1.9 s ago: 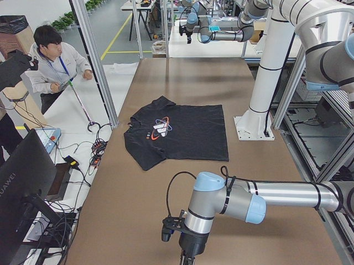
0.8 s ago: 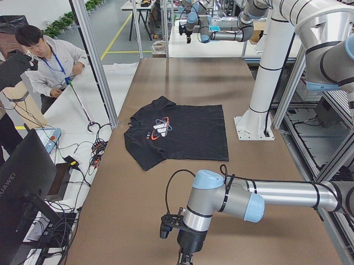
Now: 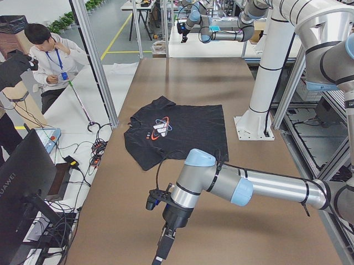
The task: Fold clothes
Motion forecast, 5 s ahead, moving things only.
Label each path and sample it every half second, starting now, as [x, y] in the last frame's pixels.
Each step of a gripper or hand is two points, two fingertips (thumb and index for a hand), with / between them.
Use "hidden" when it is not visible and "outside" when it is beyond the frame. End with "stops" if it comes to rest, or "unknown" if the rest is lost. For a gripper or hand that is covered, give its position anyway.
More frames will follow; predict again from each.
left gripper: [153, 264]/[158, 264] [141, 244]/[146, 245] [130, 224]/[134, 226] [119, 204]/[122, 206] [123, 192]/[127, 195] [130, 181]/[133, 184] [136, 171]/[139, 174] [137, 171]/[141, 173] [139, 171]/[142, 173] [140, 164]/[143, 166] [141, 154]/[143, 155]
right gripper: [181, 43]/[184, 43] [176, 51]/[179, 52] [171, 60]/[173, 61] [166, 69]/[168, 70] [165, 77]/[167, 78] [164, 85]/[166, 85] [163, 92]/[165, 93] stops

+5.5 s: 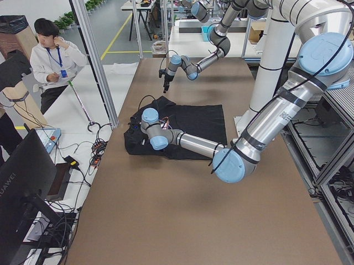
left gripper: [142, 144]/[144, 145] [150, 134]/[152, 135] [158, 126]/[159, 127] [156, 127]/[158, 128] [155, 127]/[157, 128] [155, 128]/[157, 129] [155, 128]/[157, 129] [155, 128]/[157, 129] [154, 128]/[158, 130] [154, 131]/[157, 132] [154, 134]/[157, 135]
right gripper: [164, 93]/[166, 93] [164, 93]/[166, 93] [164, 93]/[166, 93] [161, 95]/[164, 95] [159, 96]/[162, 97] [160, 97]/[162, 97] [161, 96]/[163, 97] [162, 96]/[163, 96] [163, 95]/[164, 96] [161, 98]/[162, 98] [159, 101]/[160, 101]
hand on the left: [58, 75]/[59, 77] [58, 75]/[59, 77] [58, 75]/[59, 77] [58, 75]/[59, 77] [58, 75]/[59, 77] [58, 75]/[59, 77] [55, 72]/[56, 74] [52, 69]/[54, 71] [49, 67]/[51, 68] [43, 64]/[45, 64] [37, 61]/[39, 60]
hand on the right: [56, 42]/[54, 40] [56, 42]/[54, 40] [55, 43]/[53, 40] [56, 43]/[54, 41] [56, 43]/[54, 41] [55, 43]/[53, 40] [52, 46]/[50, 44] [50, 50]/[48, 47] [48, 53]/[46, 51] [49, 54]/[48, 52] [51, 55]/[49, 53]

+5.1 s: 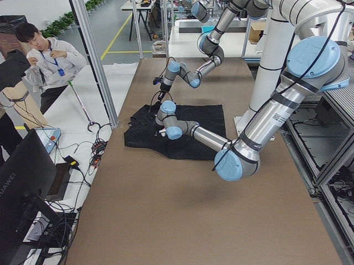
left gripper: [154, 135]/[157, 136] [154, 134]/[157, 136] [154, 134]/[157, 135] [163, 137]/[165, 138] [176, 142]/[179, 143] [190, 147]/[193, 148] [202, 151]/[205, 153] [214, 155]/[217, 157] [226, 159]/[228, 162] stops
right gripper: [158, 102]/[159, 102] [157, 105]/[158, 106] [155, 109]/[157, 110] [163, 109]/[165, 110] [177, 108]/[179, 108] [191, 106]/[193, 107] [200, 105]/[202, 106] [207, 104]/[209, 105] [214, 102]/[216, 103] stops
hand on the left: [35, 60]/[38, 59] [35, 59]/[38, 58] [35, 59]/[38, 58] [35, 58]/[38, 57] [35, 58]/[38, 57] [35, 58]/[38, 57] [35, 58]/[38, 57] [36, 58]/[39, 57] [37, 58]/[40, 57] [40, 57]/[42, 56] [42, 57]/[44, 55]

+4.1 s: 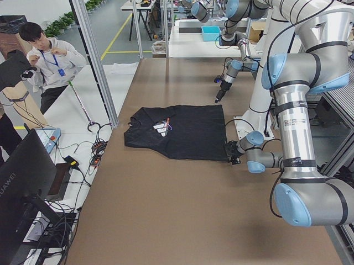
left gripper: [227, 160]/[230, 162] [227, 159]/[229, 162] [227, 159]/[228, 161] [227, 159]/[228, 161] [227, 159]/[228, 161] [227, 159]/[228, 161] [227, 159]/[228, 161] [227, 159]/[228, 160] [226, 158]/[227, 160] [225, 153]/[227, 155] [223, 141]/[225, 142]
right gripper: [215, 102]/[217, 103] [215, 102]/[217, 103] [215, 102]/[217, 103] [216, 102]/[218, 103] [218, 104]/[220, 105] [222, 106]/[223, 107] [221, 106]/[223, 106] [220, 105]/[221, 106] [219, 105]/[220, 105] [217, 102]/[218, 103] [215, 98]/[216, 98]
hand on the left: [37, 58]/[40, 57] [40, 57]/[42, 56] [43, 57]/[44, 55] [44, 57]/[45, 55] [43, 58]/[44, 56] [42, 58]/[44, 57] [41, 58]/[43, 57] [41, 59]/[42, 57] [41, 59]/[42, 57] [42, 58]/[44, 57] [44, 57]/[46, 56]
hand on the right: [52, 53]/[50, 51] [51, 53]/[49, 51] [50, 53]/[48, 51] [49, 55]/[47, 52] [48, 56]/[46, 53] stops

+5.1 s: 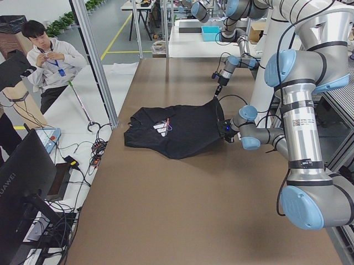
black printed T-shirt: [177, 129] [184, 128] [190, 127] [194, 127] [193, 129] [191, 130] [188, 130] [185, 130] [183, 131] [182, 132] [180, 133]
left gripper: [222, 137]/[224, 139] [228, 131]/[229, 132] [233, 124]/[235, 125] [232, 121]/[234, 122] [220, 125]/[222, 126] [206, 128]/[209, 129] [190, 129]/[192, 130] [174, 131]/[176, 132] [165, 136]/[167, 137] [168, 147]/[171, 148] [171, 158]/[174, 160]
right gripper: [215, 97]/[216, 97] [222, 94]/[223, 94] [229, 91]/[231, 92] [231, 88]/[232, 89] [222, 86]/[223, 86] [211, 86]/[213, 86] [199, 88]/[200, 88] [186, 90]/[188, 91] [178, 93]/[180, 93] [178, 95]/[180, 96] [177, 98]/[179, 98]

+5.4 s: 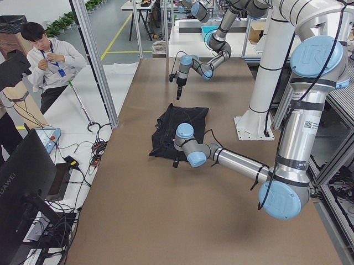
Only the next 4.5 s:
black printed T-shirt: [179, 134] [179, 134] [179, 134] [178, 134] [173, 133] [167, 133] [161, 133] [160, 134] stops
left gripper: [173, 167]/[177, 168] [181, 166]/[185, 167] [189, 166]/[192, 167] [193, 165]/[196, 166] [171, 159]/[174, 160] [150, 152]/[153, 153] [129, 146]/[131, 147] [123, 146]/[126, 147] [117, 145]/[121, 147] [118, 146]/[122, 149]
right gripper: [176, 99]/[179, 100] [176, 100]/[179, 100] [176, 100]/[179, 100] [177, 100]/[179, 101] [177, 101]/[179, 101] [178, 101]/[180, 102] [179, 102]/[181, 102] [179, 103]/[181, 104] [179, 105]/[182, 105] [181, 110]/[184, 112]

